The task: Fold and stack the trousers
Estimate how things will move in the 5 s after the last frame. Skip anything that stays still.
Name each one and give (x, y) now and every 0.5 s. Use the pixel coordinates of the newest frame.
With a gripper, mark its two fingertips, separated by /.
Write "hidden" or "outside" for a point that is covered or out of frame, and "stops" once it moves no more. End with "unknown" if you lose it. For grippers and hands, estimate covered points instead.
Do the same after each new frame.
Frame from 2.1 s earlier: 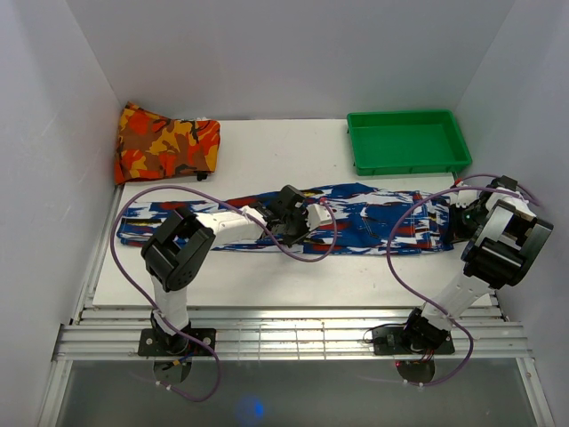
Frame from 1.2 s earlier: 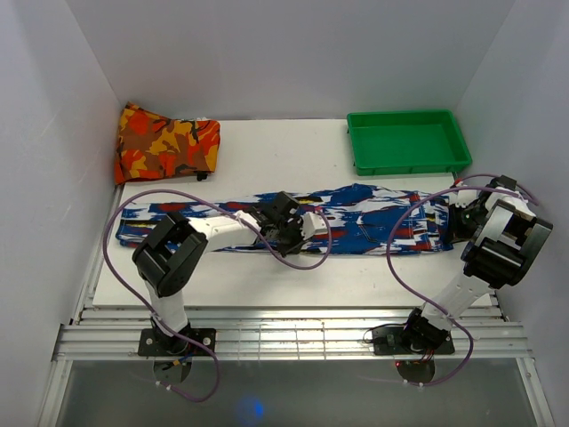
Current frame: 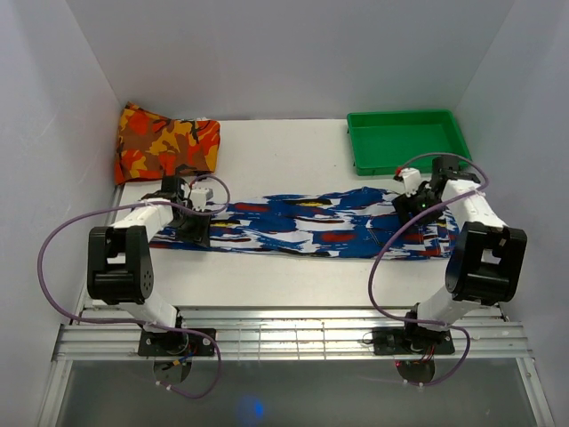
blue patterned trousers: (307, 227) (307, 227) (308, 228) (309, 229) (308, 234) (308, 240) stops
robot's left gripper: (197, 243)/(209, 245) (174, 246)/(187, 246) (155, 218)/(171, 219) (186, 196)/(196, 197) (165, 224)/(170, 224) (175, 189)/(188, 195) (254, 198)/(261, 212) (285, 231)/(289, 241) (290, 243)/(293, 253) (292, 251)/(292, 251) (293, 256)/(293, 256)
robot's right gripper: (403, 233)/(419, 224) (404, 242)/(419, 237) (403, 239)/(421, 230) (367, 195)/(374, 189) (357, 225)/(362, 220) (352, 208)/(363, 198) (369, 207)/(378, 202) (364, 204)/(373, 198) (368, 206)/(373, 202) (373, 192)/(373, 192) (371, 195)/(372, 195)

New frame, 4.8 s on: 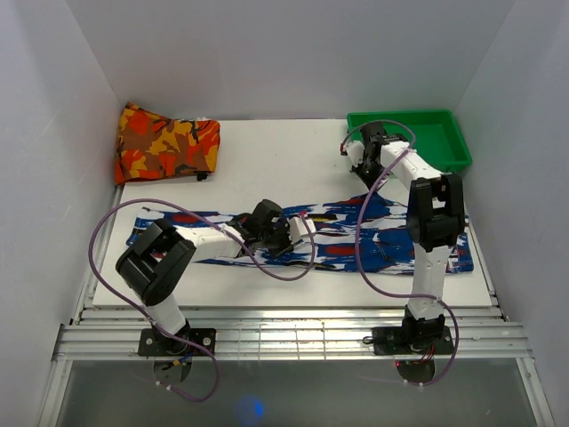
blue patterned trousers: (308, 238) (307, 241) (306, 244) (305, 245) (305, 241) (305, 239) (305, 239) (301, 235) (304, 231) (321, 233) (333, 235)
robot's left gripper: (291, 253)/(291, 253) (287, 252)/(291, 263) (196, 211)/(209, 213) (155, 241)/(165, 237) (135, 223)/(149, 218) (124, 242)/(136, 236) (145, 239)/(147, 238) (124, 218)/(125, 217) (186, 192)/(187, 192) (268, 211)/(270, 211) (297, 223)/(298, 223)
robot's right gripper: (374, 193)/(375, 193) (362, 194)/(381, 182) (375, 206)/(395, 192) (385, 251)/(403, 242) (394, 247)/(413, 241) (396, 235)/(416, 229) (396, 235)/(415, 229) (386, 232)/(404, 226) (389, 232)/(407, 227) (401, 232)/(420, 227) (405, 238)/(424, 233)

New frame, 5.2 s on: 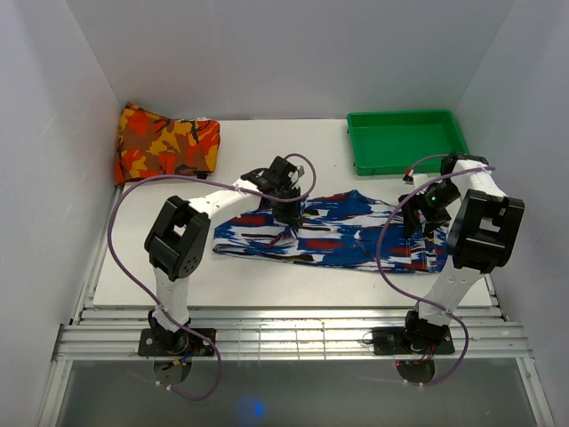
robot's left gripper: (300, 225)/(302, 225) (307, 230)/(310, 230) (296, 214)/(317, 214) (217, 216)/(236, 210) (215, 221)/(233, 216) (213, 225)/(231, 219) (206, 225)/(224, 218) (217, 225)/(230, 220) (239, 240)/(241, 239) (239, 231)/(240, 229) (241, 212)/(242, 210)
robot's right gripper: (405, 238)/(424, 233) (404, 239)/(423, 234) (391, 228)/(409, 222) (327, 219)/(340, 216) (306, 225)/(321, 226) (306, 228)/(311, 229) (307, 230)/(308, 230) (315, 237)/(315, 237) stops

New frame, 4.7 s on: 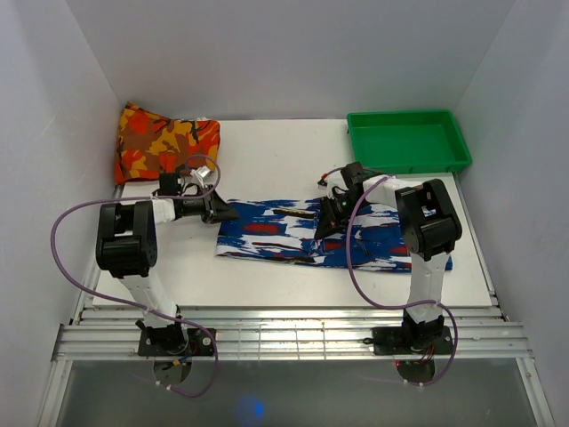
blue patterned trousers: (336, 234) (336, 234) (340, 231) (347, 228) (348, 227) (349, 226) (349, 227) (348, 227) (345, 227) (337, 228) (309, 228)
robot's left gripper: (239, 216)/(240, 215) (240, 211)/(242, 206) (214, 231)/(220, 225) (232, 234)/(236, 228) (237, 230)/(241, 222) (229, 229)/(236, 220) (210, 232)/(218, 216) (206, 233)/(214, 216) (224, 235)/(230, 218) (226, 230)/(226, 230) (199, 217)/(199, 217)
robot's right gripper: (316, 239)/(316, 239) (316, 239)/(316, 239) (305, 237)/(320, 236) (324, 233)/(341, 229) (325, 230)/(341, 229) (303, 216)/(318, 199) (244, 244)/(249, 223) (244, 234)/(244, 234) (238, 238)/(239, 237) (230, 247)/(237, 228) (317, 187)/(336, 175)

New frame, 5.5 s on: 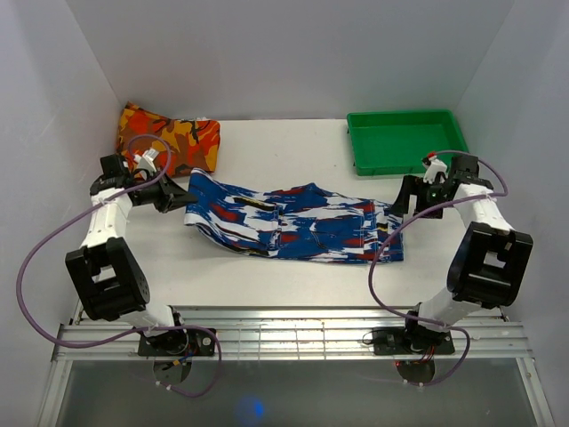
blue patterned trousers: (295, 222) (300, 222) (314, 222) (323, 226) (327, 229) (331, 230) stops
robot's left gripper: (197, 199)/(197, 199) (213, 186)/(213, 186) (273, 179)/(273, 179) (331, 200)/(331, 200) (360, 213)/(360, 213) (373, 217)/(373, 217) (380, 226)/(380, 226) (383, 230)/(383, 230) (369, 233)/(383, 227) (312, 194)/(328, 190) (307, 231)/(309, 229)
robot's right gripper: (390, 211)/(412, 215) (387, 231)/(393, 233) (384, 234)/(385, 235) (383, 235)/(384, 236) (381, 235)/(382, 236) (380, 235)/(381, 236) (380, 235)/(381, 236) (380, 235)/(381, 236) (398, 224)/(406, 227) (378, 190)/(393, 191) (361, 239)/(368, 243)

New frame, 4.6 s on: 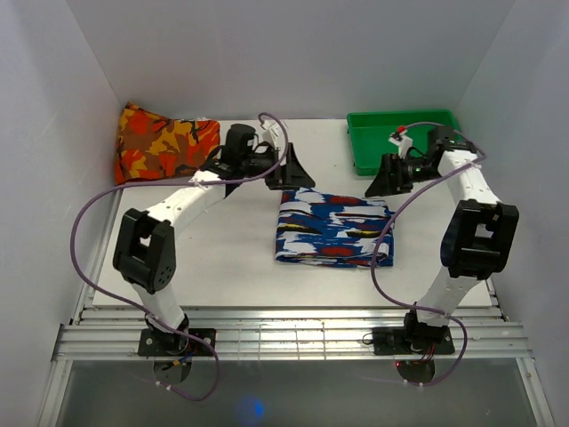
blue patterned trousers: (333, 230) (333, 229) (331, 228) (327, 224) (325, 223) (326, 223) (326, 223) (311, 211) (276, 174) (204, 119) (177, 126)
robot's left gripper: (303, 189)/(316, 186) (307, 235)/(309, 233) (303, 245)/(305, 242) (278, 226)/(286, 219) (248, 235)/(266, 224) (267, 251)/(287, 241) (274, 245)/(278, 243) (263, 232)/(263, 232) (235, 183)/(235, 183) (147, 126)/(147, 126) (125, 146)/(125, 146)
robot's right gripper: (366, 194)/(379, 194) (363, 243)/(370, 246) (366, 247)/(370, 250) (353, 230)/(364, 232) (374, 232)/(396, 235) (369, 244)/(391, 252) (369, 246)/(373, 247) (356, 236)/(359, 236) (318, 184)/(322, 183) (245, 128)/(248, 126) (217, 153)/(220, 150)

